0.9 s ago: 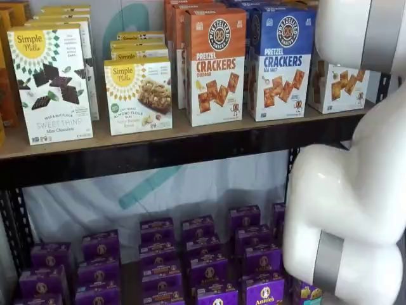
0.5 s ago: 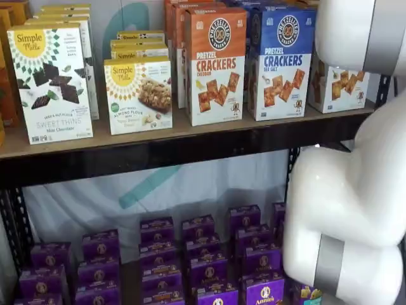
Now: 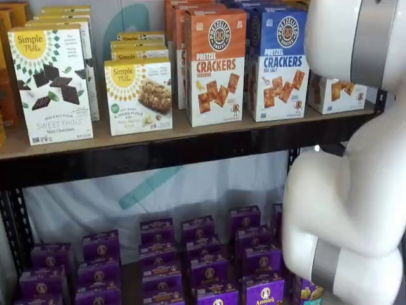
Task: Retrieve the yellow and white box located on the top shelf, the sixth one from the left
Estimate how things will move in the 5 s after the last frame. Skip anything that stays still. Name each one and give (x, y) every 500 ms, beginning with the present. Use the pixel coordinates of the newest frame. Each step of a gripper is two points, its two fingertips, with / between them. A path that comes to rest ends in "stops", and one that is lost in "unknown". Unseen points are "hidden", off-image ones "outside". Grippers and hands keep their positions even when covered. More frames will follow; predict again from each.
robot gripper: (344, 81)/(395, 78) (343, 80)/(393, 77) (341, 75)/(391, 72) (337, 64)/(388, 62) (334, 60)/(384, 58) (331, 56)/(381, 54) (329, 55)/(379, 52) (326, 54)/(377, 51) (325, 53)/(375, 50) (327, 53)/(373, 50) (329, 53)/(371, 50)

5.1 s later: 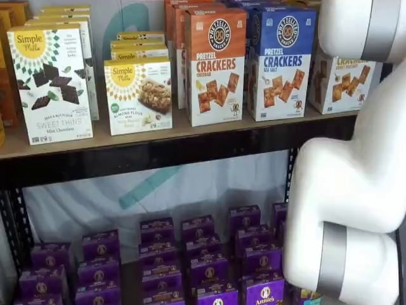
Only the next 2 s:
yellow and white cracker box: (345, 59) (346, 58) (354, 57) (361, 63) (357, 73)
robot gripper: (329, 53)/(371, 50) (331, 51)/(373, 49) (339, 50)/(381, 48) (345, 57)/(390, 54) (341, 67)/(389, 64)

